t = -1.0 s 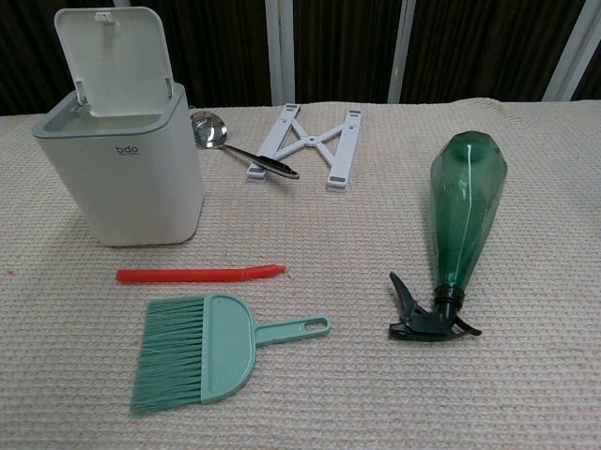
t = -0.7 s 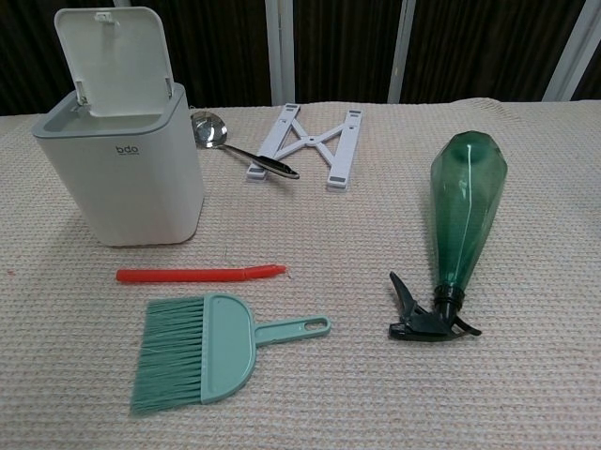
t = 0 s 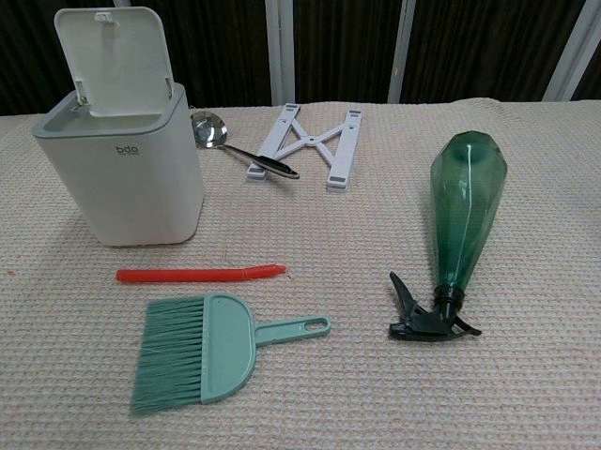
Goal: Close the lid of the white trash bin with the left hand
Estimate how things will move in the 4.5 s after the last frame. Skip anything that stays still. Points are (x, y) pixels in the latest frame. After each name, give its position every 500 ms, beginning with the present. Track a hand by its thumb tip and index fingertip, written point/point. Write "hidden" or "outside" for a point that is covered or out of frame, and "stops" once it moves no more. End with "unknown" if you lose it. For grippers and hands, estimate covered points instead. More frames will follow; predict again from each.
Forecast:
white trash bin lid: (116, 61) (116, 61) (116, 61) (116, 61) (111, 62) (105, 87) (111, 106) stops
left robot hand: outside outside outside (64, 16)/(101, 13) (64, 21)/(101, 18) (45, 54)/(94, 64) (47, 103)/(106, 113) (53, 108)/(111, 114) (62, 73)/(121, 62) outside

